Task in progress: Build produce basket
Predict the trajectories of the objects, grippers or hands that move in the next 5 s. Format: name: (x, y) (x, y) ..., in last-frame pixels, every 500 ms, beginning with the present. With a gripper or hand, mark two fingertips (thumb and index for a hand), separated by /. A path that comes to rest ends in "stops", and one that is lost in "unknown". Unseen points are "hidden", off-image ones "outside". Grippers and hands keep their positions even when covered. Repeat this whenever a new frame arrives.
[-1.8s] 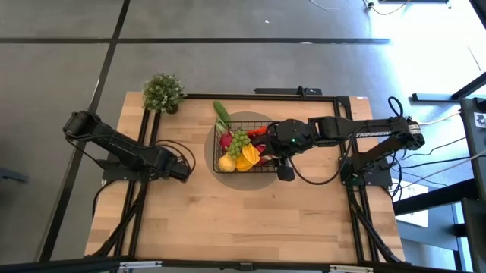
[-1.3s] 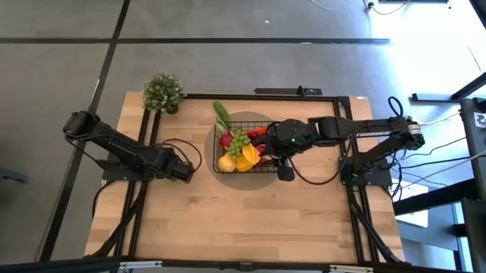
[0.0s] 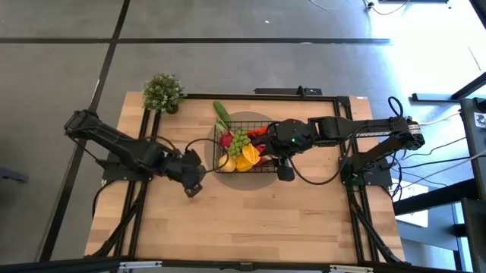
dark green avocado: (198, 172) (216, 160) (228, 151) (226, 151) hidden hidden hidden hidden (221, 149) stops
robot's left gripper: (195, 173)/(200, 180) (222, 159)/(224, 168) (226, 152)/(229, 160) (224, 151)/(227, 159) (221, 147)/(225, 154) (221, 146)/(226, 155) (220, 143)/(225, 153) (219, 120)/(227, 129) (210, 91)/(220, 95) (213, 85)/(218, 93) (218, 94)/(216, 103)
robot's right gripper: (261, 165)/(260, 157) (261, 164)/(259, 157) (260, 164)/(259, 157) (260, 164)/(259, 157) (260, 164)/(259, 157) (260, 164)/(259, 157) (260, 164)/(259, 157) (260, 164)/(259, 157) (257, 163)/(257, 156) (257, 127)/(259, 120) (265, 103)/(268, 97)

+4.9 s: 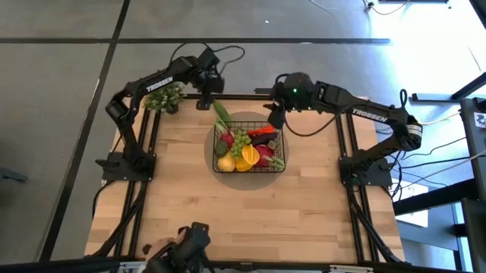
green cucumber: (222, 113) (222, 113) (222, 113) (224, 113) (228, 113) (231, 108) (235, 96) (241, 98) (254, 124) (267, 144) (272, 147)
human hand: (178, 244)/(185, 231) (191, 233)/(199, 224) (197, 230)/(206, 221) (193, 233)/(201, 225) (191, 240)/(199, 231) (192, 245)/(198, 235) (197, 247)/(197, 238) (203, 249)/(196, 242) outside outside outside
robot's left gripper: (217, 92)/(216, 102) (222, 101)/(216, 109) (224, 106)/(218, 113) (223, 106)/(220, 114) (222, 107)/(220, 113) (222, 109)/(221, 113) (225, 90)/(224, 95) (229, 89)/(228, 95) (248, 122)/(246, 127) (262, 136)/(259, 141) (267, 140)/(264, 145)
robot's right gripper: (264, 106)/(266, 100) (269, 98)/(272, 92) (269, 97)/(273, 91) (270, 96)/(273, 91) (270, 96)/(273, 90) (270, 97)/(274, 92) (271, 98)/(274, 92) (276, 101)/(279, 95) (287, 99)/(290, 93) (292, 115)/(294, 110) (299, 121)/(301, 115)

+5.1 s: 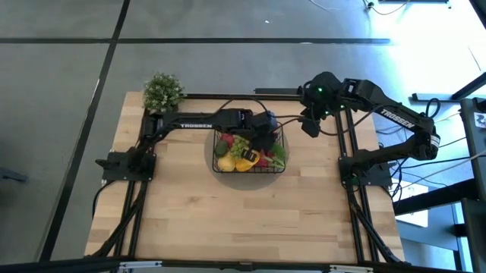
green cucumber: (273, 148) (272, 150) (272, 152) (272, 154) stops
robot's left gripper: (268, 140)/(266, 145) (266, 141)/(264, 146) (267, 142)/(264, 148) (265, 145)/(262, 151) (264, 145)/(262, 151) (264, 146)/(261, 153) (265, 145)/(263, 152) (264, 149)/(262, 156) (262, 152)/(260, 159) (261, 150)/(259, 158) (262, 148)/(260, 156)

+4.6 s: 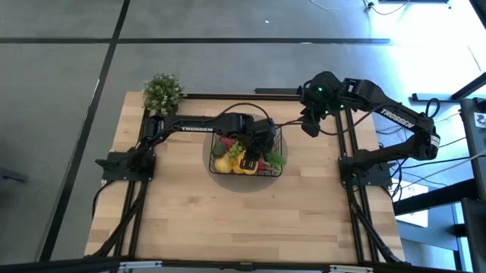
robot's left gripper: (261, 149)/(259, 157) (262, 148)/(261, 156) (263, 148)/(262, 156) (263, 144)/(264, 154) (258, 137)/(259, 148) (250, 136)/(250, 148) (237, 129)/(236, 141) (211, 119)/(211, 132) (181, 119)/(181, 131) (160, 121)/(160, 133) (148, 123)/(147, 134)
robot's right gripper: (298, 121)/(300, 115) (298, 121)/(300, 115) (298, 121)/(300, 115) (298, 121)/(300, 115) (298, 120)/(300, 115) (297, 120)/(299, 114) (296, 119)/(298, 113) (300, 119)/(302, 113) (334, 116)/(336, 109) (343, 127)/(344, 121) (346, 133)/(346, 126)

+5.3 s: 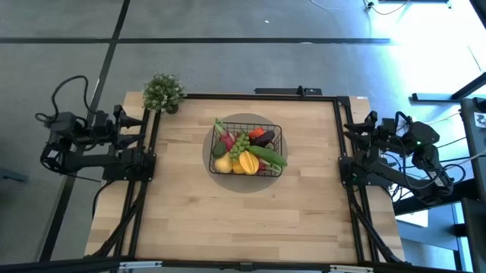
robot's left gripper: (147, 123)/(146, 134) (169, 128)/(169, 140) (188, 137)/(188, 148) (194, 143)/(195, 154) stops
robot's right gripper: (342, 132)/(343, 126) (319, 133)/(320, 127) (306, 140)/(307, 134) stops

